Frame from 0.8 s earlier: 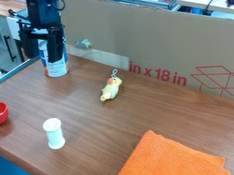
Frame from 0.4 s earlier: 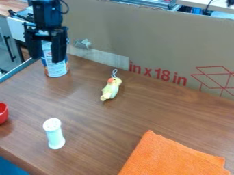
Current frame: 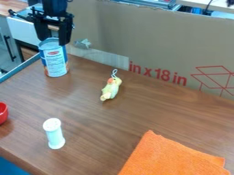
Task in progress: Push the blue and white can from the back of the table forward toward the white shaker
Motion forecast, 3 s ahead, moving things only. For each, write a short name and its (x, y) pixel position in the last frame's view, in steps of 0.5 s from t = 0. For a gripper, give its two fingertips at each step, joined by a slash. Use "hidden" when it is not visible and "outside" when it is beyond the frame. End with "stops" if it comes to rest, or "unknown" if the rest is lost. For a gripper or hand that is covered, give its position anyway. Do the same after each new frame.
blue and white can: (54, 57) (54, 57) (54, 60) (46, 72) (39, 88) (38, 90) (38, 92)
black robot gripper: (44, 40)/(63, 45) (48, 37)/(65, 41) (50, 52)/(69, 54) (42, 66)/(63, 70) (33, 68)/(56, 72) (32, 56)/(55, 61) (32, 44)/(55, 50)

